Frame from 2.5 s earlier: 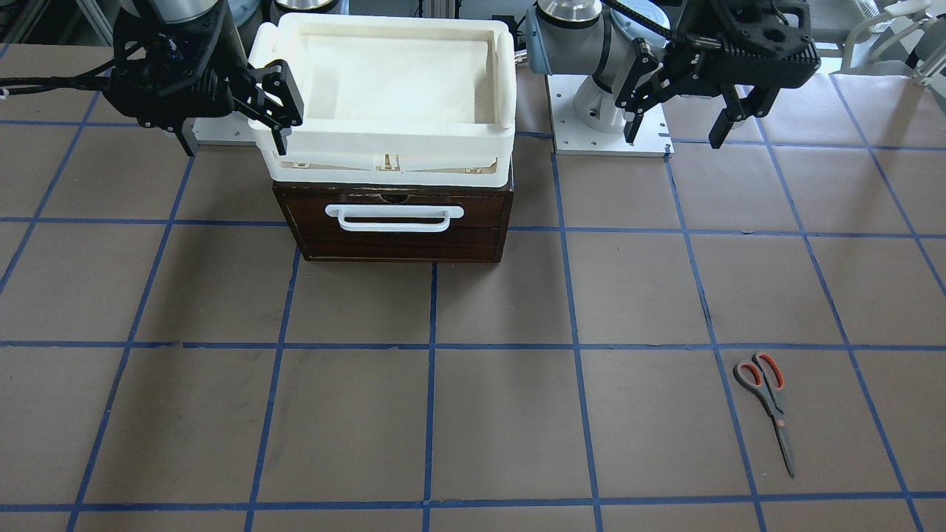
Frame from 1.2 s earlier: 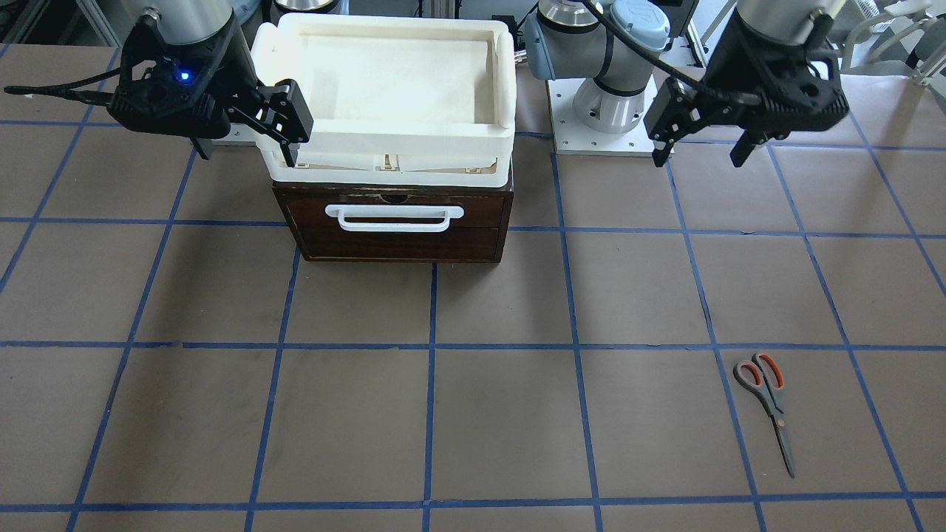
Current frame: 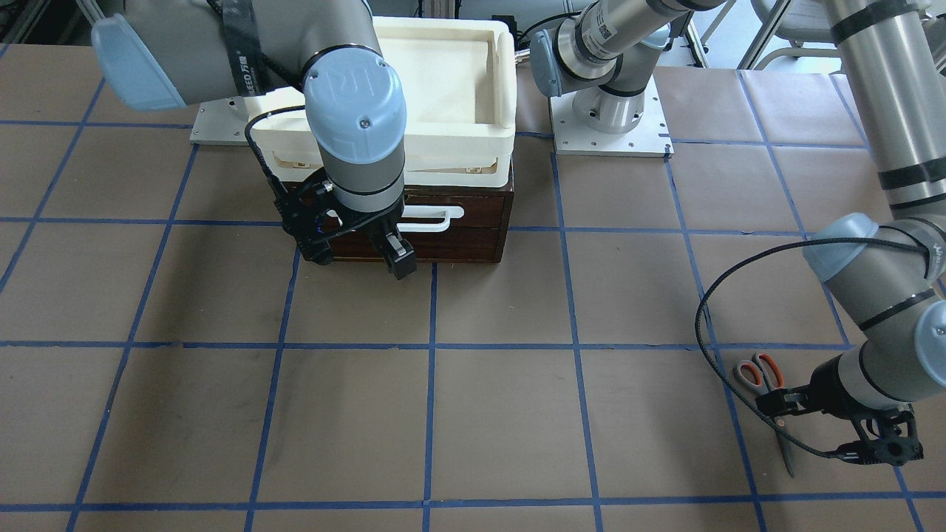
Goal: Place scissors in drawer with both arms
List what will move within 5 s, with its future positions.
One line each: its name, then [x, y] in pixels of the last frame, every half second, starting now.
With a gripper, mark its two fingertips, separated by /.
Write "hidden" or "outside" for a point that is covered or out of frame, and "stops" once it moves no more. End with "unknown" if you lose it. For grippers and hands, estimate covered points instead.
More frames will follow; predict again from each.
orange-handled scissors: [767, 402] [767, 402] [767, 402] [767, 402] [768, 402] [772, 401] [776, 401] [776, 376] [773, 336] [726, 273] [678, 210]
robot's left gripper: [817, 406]/[762, 413] [800, 410]/[751, 416] [797, 410]/[750, 414] [788, 411]/[759, 413] [785, 409]/[757, 411] [780, 407]/[761, 408] [783, 407]/[766, 409] [795, 394]/[776, 392] [781, 346]/[759, 338] [723, 290]/[702, 275] [681, 224]/[663, 206]
robot's right gripper: [393, 267]/[361, 216] [414, 278]/[390, 225] [416, 281]/[396, 228] [413, 274]/[394, 221] [410, 271]/[394, 217] [409, 270]/[393, 217] [408, 271]/[393, 218] [407, 273]/[391, 220] [409, 278]/[393, 226] [414, 293]/[396, 241] [415, 305]/[397, 253]

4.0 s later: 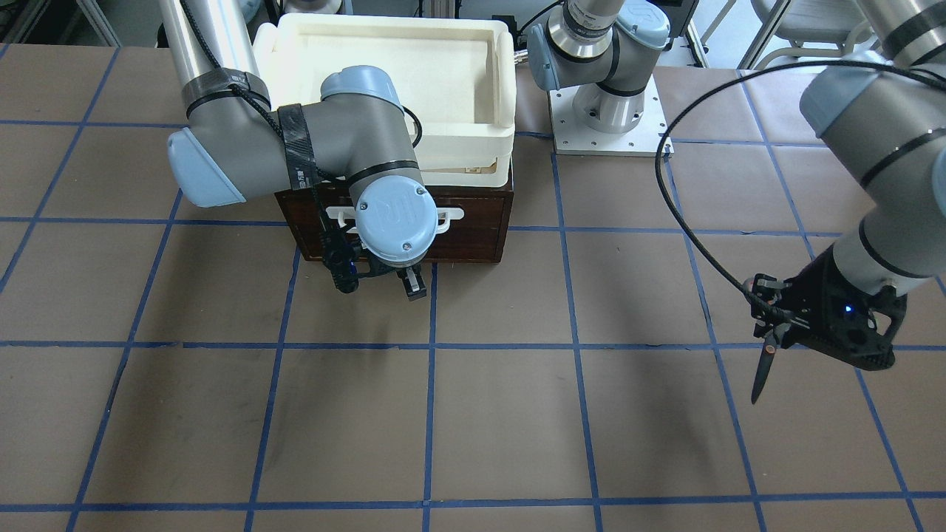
orange-handled scissors: [773, 334] [724, 270] [678, 209] [663, 200] [648, 192] [641, 187] [641, 186] [640, 185] [640, 185] [640, 185] [626, 187]
wooden drawer with white handle: [395, 186] [395, 193] [396, 200] [396, 207] [395, 214] [394, 222] [394, 230] [393, 238] [391, 246] [389, 254] [389, 257]
robot's left gripper: [780, 344]/[757, 335] [720, 288]/[700, 272] [679, 221]/[662, 203] [649, 198]/[637, 178] [635, 200]/[626, 179] stops
robot's right gripper: [410, 279]/[393, 227] [414, 293]/[396, 241] [415, 306]/[397, 254] [414, 315]/[395, 263] [415, 327]/[396, 275] [415, 339]/[395, 286] [412, 348]/[390, 295] [415, 360]/[392, 307] [412, 371]/[388, 317] [411, 379]/[386, 325] [409, 384]/[383, 330]

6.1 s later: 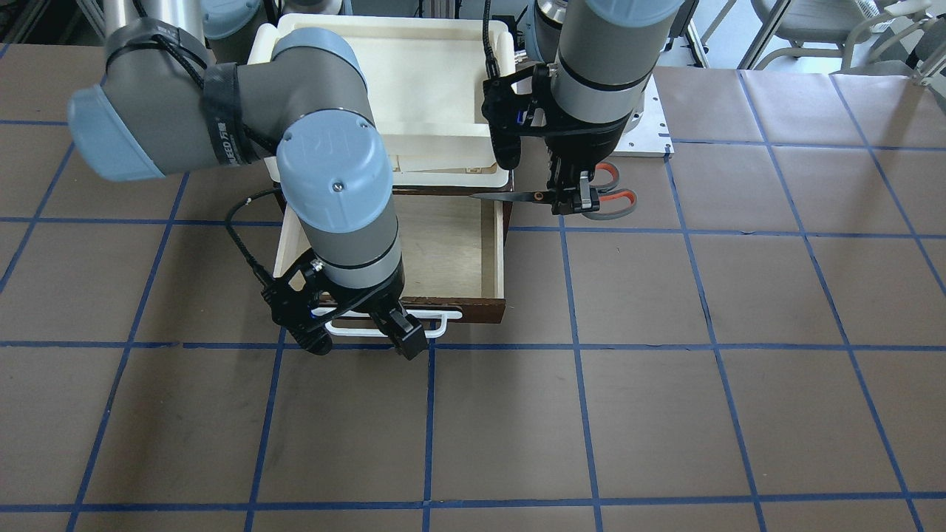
orange-handled scissors: [571, 197] [515, 212] [459, 227] [413, 239] [405, 238] [409, 248] stops
robot's left gripper: [560, 211]/[555, 190] [511, 225]/[507, 204] [444, 240]/[443, 220] [400, 250]/[401, 231] [396, 246]/[397, 228] [396, 248]/[397, 220] [394, 254]/[396, 198] [432, 265]/[422, 207] [564, 253]/[506, 207] [637, 194]/[554, 188] [691, 160]/[611, 165]
robot's right gripper: [402, 349]/[361, 300] [354, 317]/[287, 290] [300, 258]/[217, 252] [287, 223]/[200, 221] [292, 220]/[206, 220] [283, 220]/[198, 220] [283, 205]/[199, 204] [281, 205]/[197, 204] [281, 201]/[197, 200] stops

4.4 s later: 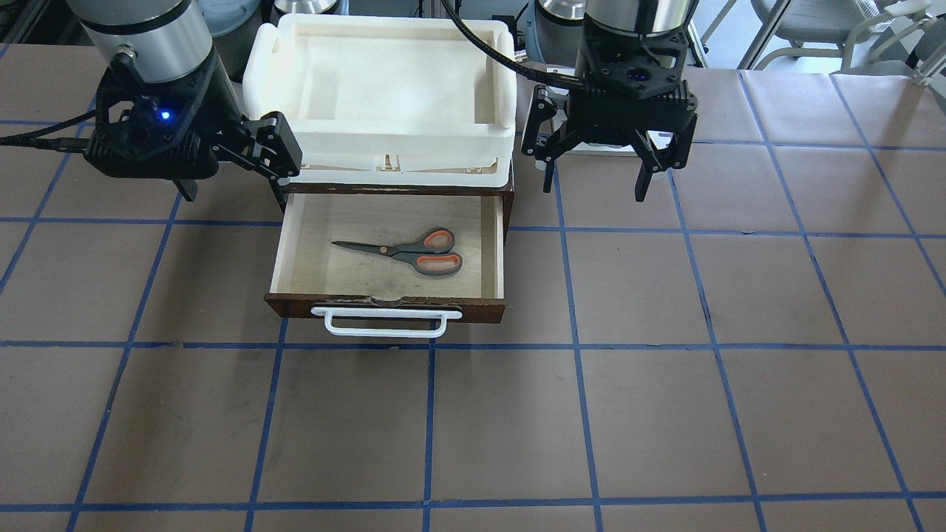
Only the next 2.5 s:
robot's left gripper: [632, 199]/[549, 190] [685, 166]/[605, 170] [709, 129]/[632, 135] [697, 129]/[621, 132] stops

